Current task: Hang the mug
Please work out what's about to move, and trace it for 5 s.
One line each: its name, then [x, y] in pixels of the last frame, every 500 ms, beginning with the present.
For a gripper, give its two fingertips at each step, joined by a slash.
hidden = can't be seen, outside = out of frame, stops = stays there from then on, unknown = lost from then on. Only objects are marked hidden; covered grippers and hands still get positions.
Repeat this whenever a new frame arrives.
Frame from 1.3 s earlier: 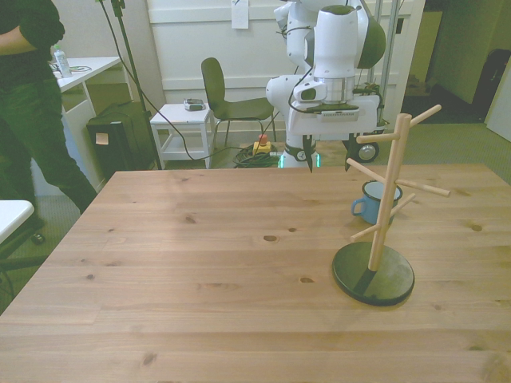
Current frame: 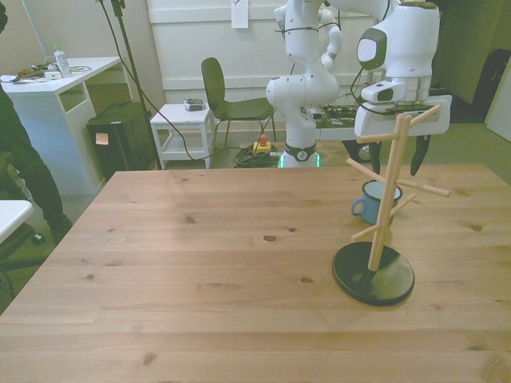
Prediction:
blue mug: [378, 203] [378, 203] [378, 203] [378, 203] [378, 203] [374, 203] [360, 184] [341, 140] [334, 121] [327, 119] [319, 122]
robot gripper: [376, 176]/[413, 176] [381, 183]/[419, 186] [383, 193]/[423, 197] [385, 195]/[417, 201] [388, 197]/[409, 202] [391, 199]/[397, 201] [377, 182]/[381, 183] [359, 136]/[363, 138] [352, 116]/[356, 118] [345, 115]/[350, 117] [338, 118]/[343, 119]

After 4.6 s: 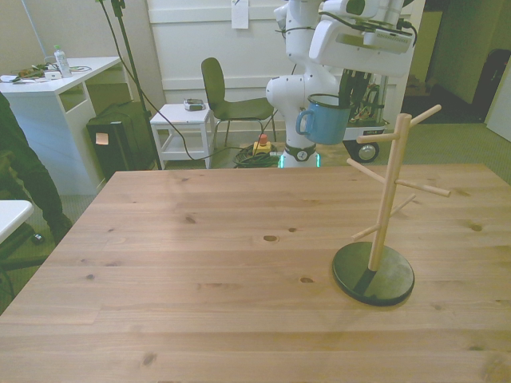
blue mug: [325, 120] [318, 122] [320, 126] [329, 129] [342, 133] [353, 139] [359, 147] [364, 156] [363, 167] [355, 181] [347, 195]
robot gripper: [343, 116]/[348, 117] [336, 118]/[342, 120] [339, 121]/[345, 124] [348, 125]/[353, 128] [360, 130]/[366, 133] [371, 137]/[377, 139] [378, 145]/[383, 147] [383, 154]/[388, 156] [384, 160]/[391, 163] [380, 164]/[391, 167] [377, 168]/[391, 171]

